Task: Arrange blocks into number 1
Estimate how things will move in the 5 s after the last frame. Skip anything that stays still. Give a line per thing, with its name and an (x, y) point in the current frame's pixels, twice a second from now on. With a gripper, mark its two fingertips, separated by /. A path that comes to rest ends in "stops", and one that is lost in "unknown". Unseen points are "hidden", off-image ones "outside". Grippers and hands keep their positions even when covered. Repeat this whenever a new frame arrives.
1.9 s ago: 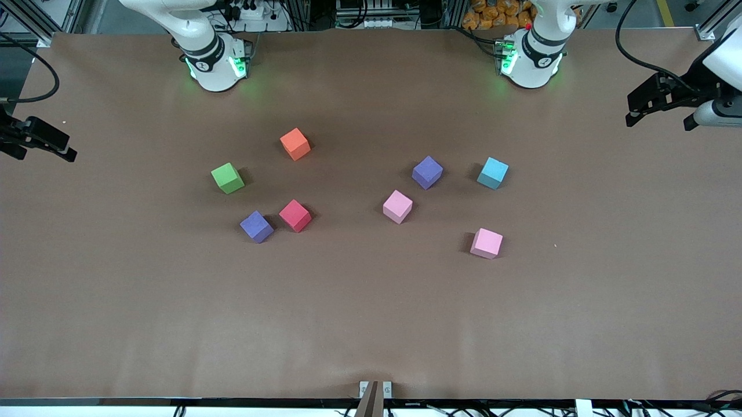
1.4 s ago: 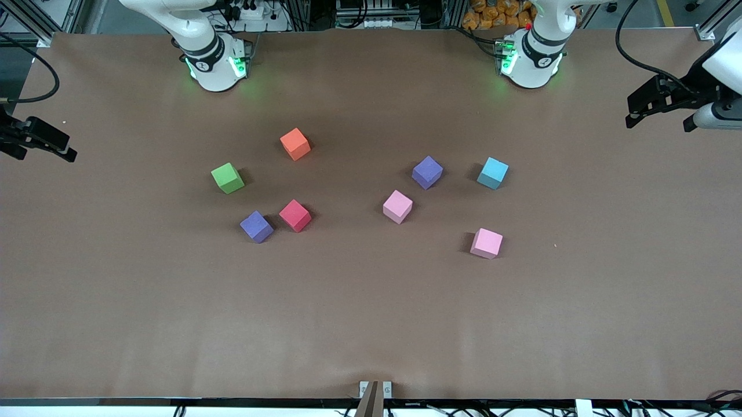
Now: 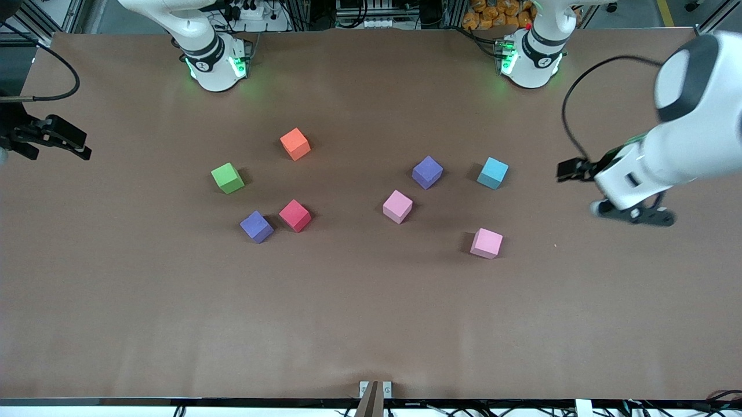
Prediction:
pink cube: (487, 243) (487, 243) (487, 243) (487, 243) (487, 243) (487, 243) (487, 243) (487, 244) (476, 233) (417, 185) (375, 147)
red cube: (296, 215) (296, 215) (296, 215) (296, 215) (296, 215) (296, 215) (296, 215) (296, 215) (296, 216) (297, 217) (265, 215)
robot's left gripper: (561, 179)/(603, 185) (527, 206)/(565, 214) (502, 231)/(536, 239) (480, 237)/(513, 243) (476, 239)/(508, 245) (475, 241)/(507, 246) (469, 239)/(500, 245) (474, 244)/(495, 246) (473, 236)/(495, 237) (405, 179)/(426, 177) (359, 142)/(378, 139)
robot's right gripper: (39, 155)/(88, 156) (39, 155)/(87, 156) (41, 156)/(89, 156) (89, 180)/(133, 177) (178, 207)/(218, 203) (240, 208)/(274, 210) (269, 206)/(297, 219) (275, 207)/(299, 225) (281, 209)/(302, 226) (287, 213)/(301, 224) (258, 215)/(276, 224)

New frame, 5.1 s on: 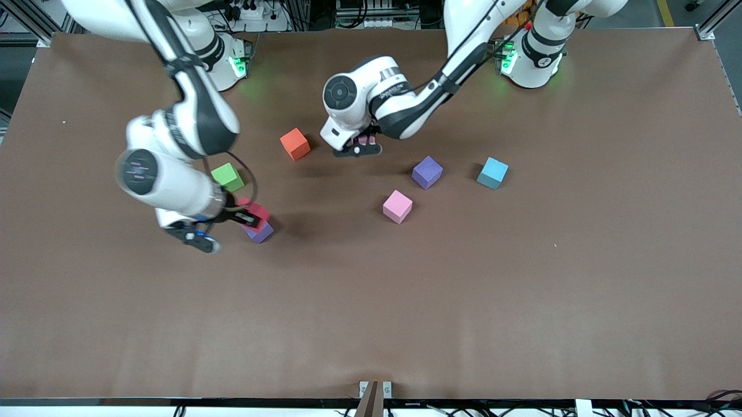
red cube: (253, 214) (192, 207) (176, 203) (177, 202) (180, 201) (196, 195) (215, 190) (240, 184) (272, 180) (305, 176) (323, 173)
pink cube: (398, 206) (398, 206) (398, 206) (398, 206) (398, 206) (398, 206) (398, 206) (398, 207) (402, 210) (412, 220) (418, 222)
robot's left gripper: (353, 136)/(372, 134) (345, 126)/(363, 125) (345, 127)/(365, 126) (341, 130)/(369, 129) (371, 182)/(402, 175) (386, 200)/(413, 186) (385, 212)/(408, 194) (387, 215)/(409, 196) (393, 215)/(407, 203) (403, 228)/(420, 218) (412, 227)/(430, 219)
robot's right gripper: (237, 214)/(256, 222) (177, 209)/(198, 212) (161, 206)/(183, 208) (162, 204)/(184, 205) (164, 204)/(187, 204) (182, 199)/(205, 197) (200, 192)/(224, 191) (226, 187)/(249, 188) (259, 181)/(282, 184) (296, 173)/(318, 175) (314, 169)/(335, 171)

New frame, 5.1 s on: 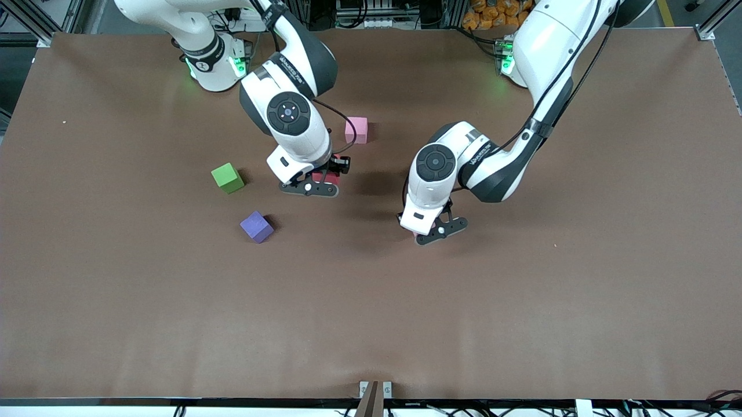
red cube: (326, 173) (337, 177) (346, 172) (354, 164) (356, 159) (357, 154) (357, 149) stops
robot's right gripper: (315, 171)/(337, 173) (327, 177)/(348, 178) (332, 174)/(353, 174) (343, 162)/(362, 161) (340, 160)/(359, 159) (340, 157)/(358, 156) (344, 153)/(362, 151) stops

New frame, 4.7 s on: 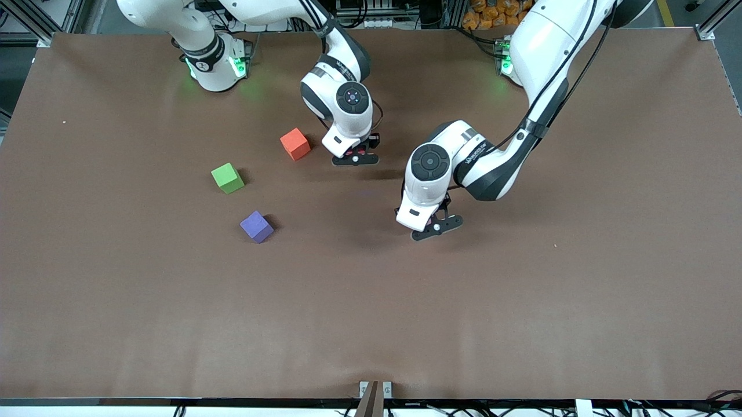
robot's left gripper: (411, 220)/(430, 214) (411, 220)/(429, 213) (411, 220)/(429, 213) (403, 213)/(422, 208) (368, 181)/(386, 179) (349, 168)/(367, 167) (347, 164)/(365, 164) (346, 162)/(364, 162) (346, 163)/(363, 163) (344, 163)/(363, 163) (337, 167)/(366, 167)
robot's right gripper: (345, 150)/(363, 149) (341, 148)/(369, 148) (337, 146)/(368, 147) (275, 170)/(311, 172) (224, 205)/(258, 195) (238, 229)/(267, 215) (239, 233)/(267, 218) (241, 235)/(266, 221) (245, 234)/(262, 224) (235, 232)/(254, 222) (234, 232)/(251, 223)

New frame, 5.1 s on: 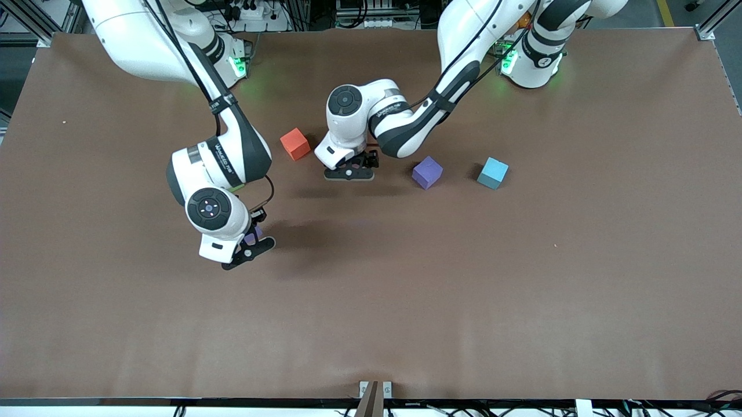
blue-violet cube: (246, 232) (251, 232) (274, 225) (307, 213) (337, 204) (349, 197) (351, 192) (354, 186) stops
purple cube: (428, 173) (428, 173) hidden hidden (428, 173) (428, 173) (428, 173) (428, 173) (426, 174) (425, 181) (420, 194)
robot's left gripper: (337, 170)/(366, 170) (382, 190)/(412, 184) (418, 182)/(447, 172) (419, 181)/(445, 167) (423, 178)/(447, 163) (423, 183)/(446, 167) (422, 182)/(445, 165) (420, 179)/(443, 163) (421, 177)/(437, 167) (415, 183)/(433, 176) (412, 193)/(431, 188)
robot's right gripper: (234, 233)/(251, 224) (236, 232)/(254, 225) (262, 223)/(281, 220) (301, 206)/(320, 207) (329, 199)/(347, 199) (337, 192)/(354, 192) (337, 187)/(354, 187) (344, 184)/(360, 184) (344, 181)/(361, 181) (342, 180)/(363, 180) (336, 182)/(366, 183)

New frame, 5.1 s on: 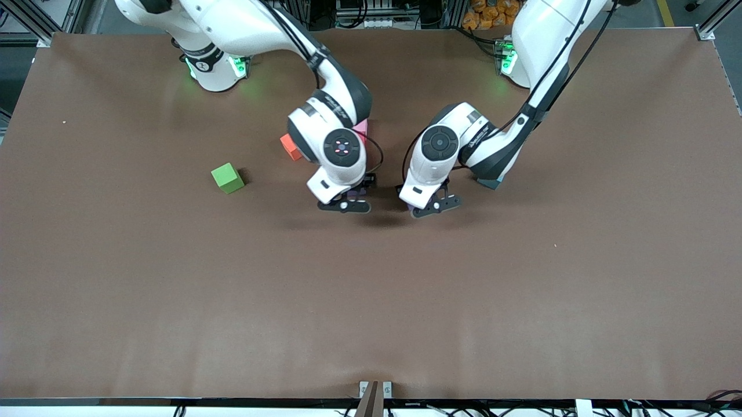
purple cube: (419, 198) (407, 209) (392, 209) (375, 208) (364, 204) (358, 200) stops
robot's left gripper: (408, 198)/(426, 193) (396, 207)/(415, 203) (379, 207)/(399, 203) (363, 210)/(382, 208) (354, 208)/(373, 206) (349, 203)/(368, 200) (348, 204)/(366, 202) (347, 204)/(366, 201) (346, 203)/(366, 201) (340, 201)/(370, 198) (346, 197)/(377, 192)
robot's right gripper: (331, 184)/(363, 186) (270, 187)/(308, 189) (142, 176)/(187, 176) (18, 173)/(66, 179) outside/(40, 175) (5, 152)/(51, 159) (11, 147)/(58, 153) stops

